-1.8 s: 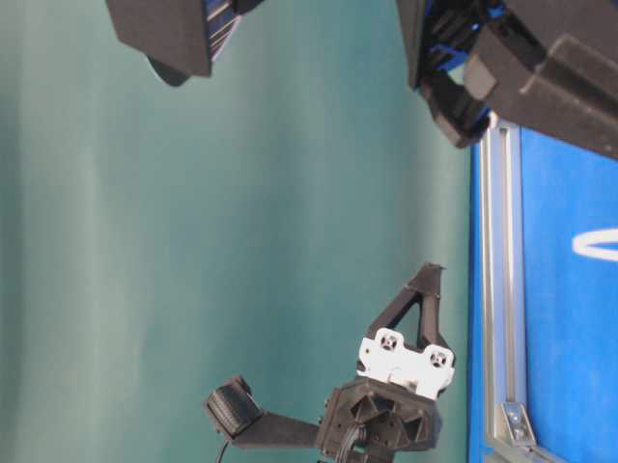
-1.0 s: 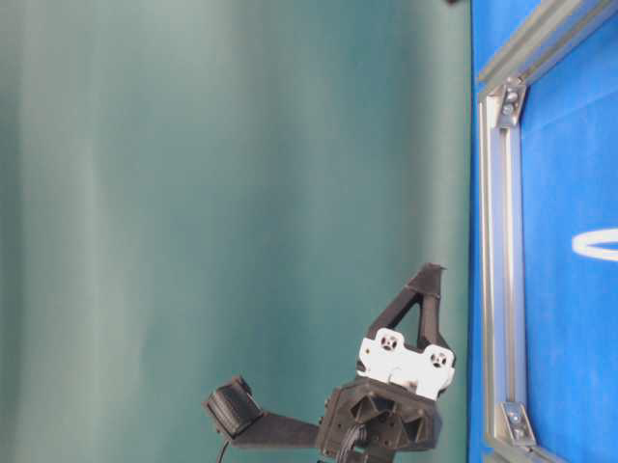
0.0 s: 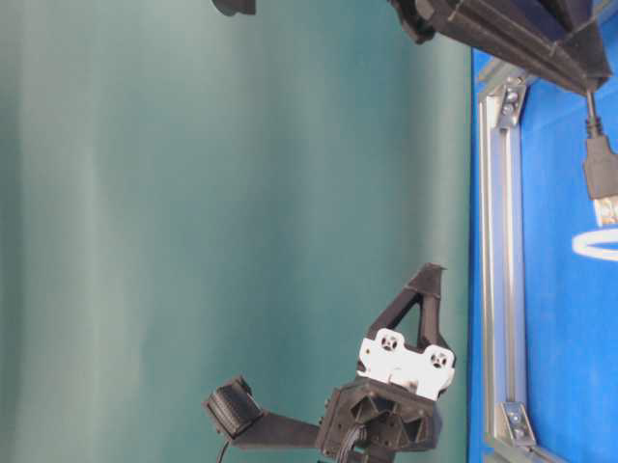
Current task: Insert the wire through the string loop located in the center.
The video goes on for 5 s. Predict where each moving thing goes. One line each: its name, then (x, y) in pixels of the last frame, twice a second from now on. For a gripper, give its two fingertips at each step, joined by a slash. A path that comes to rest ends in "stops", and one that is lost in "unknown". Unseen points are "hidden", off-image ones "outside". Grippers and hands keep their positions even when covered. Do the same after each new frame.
black USB cable: (601, 168) (598, 171) (598, 171) (598, 171) (598, 171) (598, 171) (598, 171) (600, 209) (602, 259) (605, 283) (605, 285)
right gripper: (600, 85)/(589, 92) (596, 89)/(585, 95) (596, 89)/(585, 95) (596, 89)/(585, 95) (596, 89)/(585, 95) (596, 89)/(585, 95) (596, 89)/(585, 95) (600, 136)/(590, 141) (606, 197)/(595, 202) (611, 225)/(599, 230) (611, 227)/(600, 231)

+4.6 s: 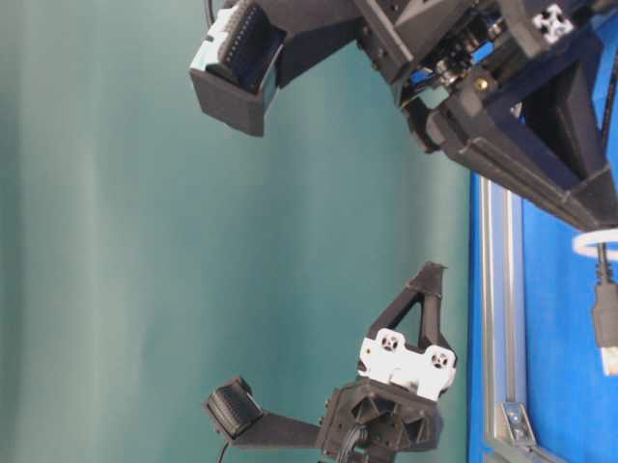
black USB cable: (605, 285) (605, 285) (605, 285) (605, 285) (605, 283) (605, 276) (604, 272) stops
left gripper: (438, 264)/(433, 262) (439, 264)/(434, 262) (478, 274)/(471, 272) (556, 290)/(545, 286) (573, 287)/(559, 283) (601, 287)/(572, 283) (615, 288)/(599, 286) (613, 287)/(600, 284) stops

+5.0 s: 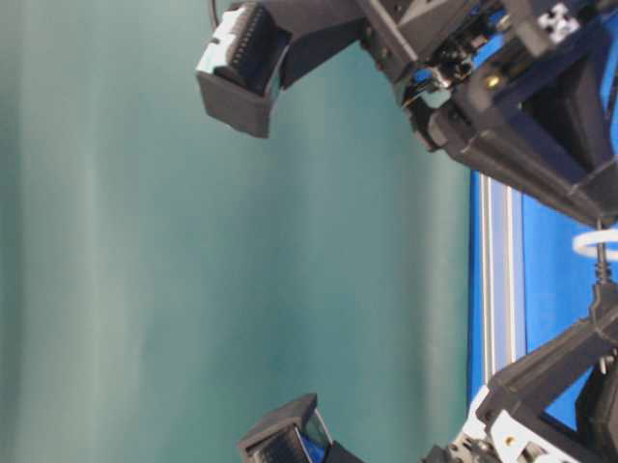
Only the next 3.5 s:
black USB cable: (603, 270) (601, 264) (598, 324) (596, 383) (601, 411) hidden hidden hidden
right gripper: (616, 218)/(599, 227) (616, 200)/(584, 228) (616, 197)/(589, 225) (616, 193)/(593, 223) (616, 191)/(596, 221) (616, 191)/(597, 221) (616, 192)/(567, 216) (547, 180)/(492, 205)

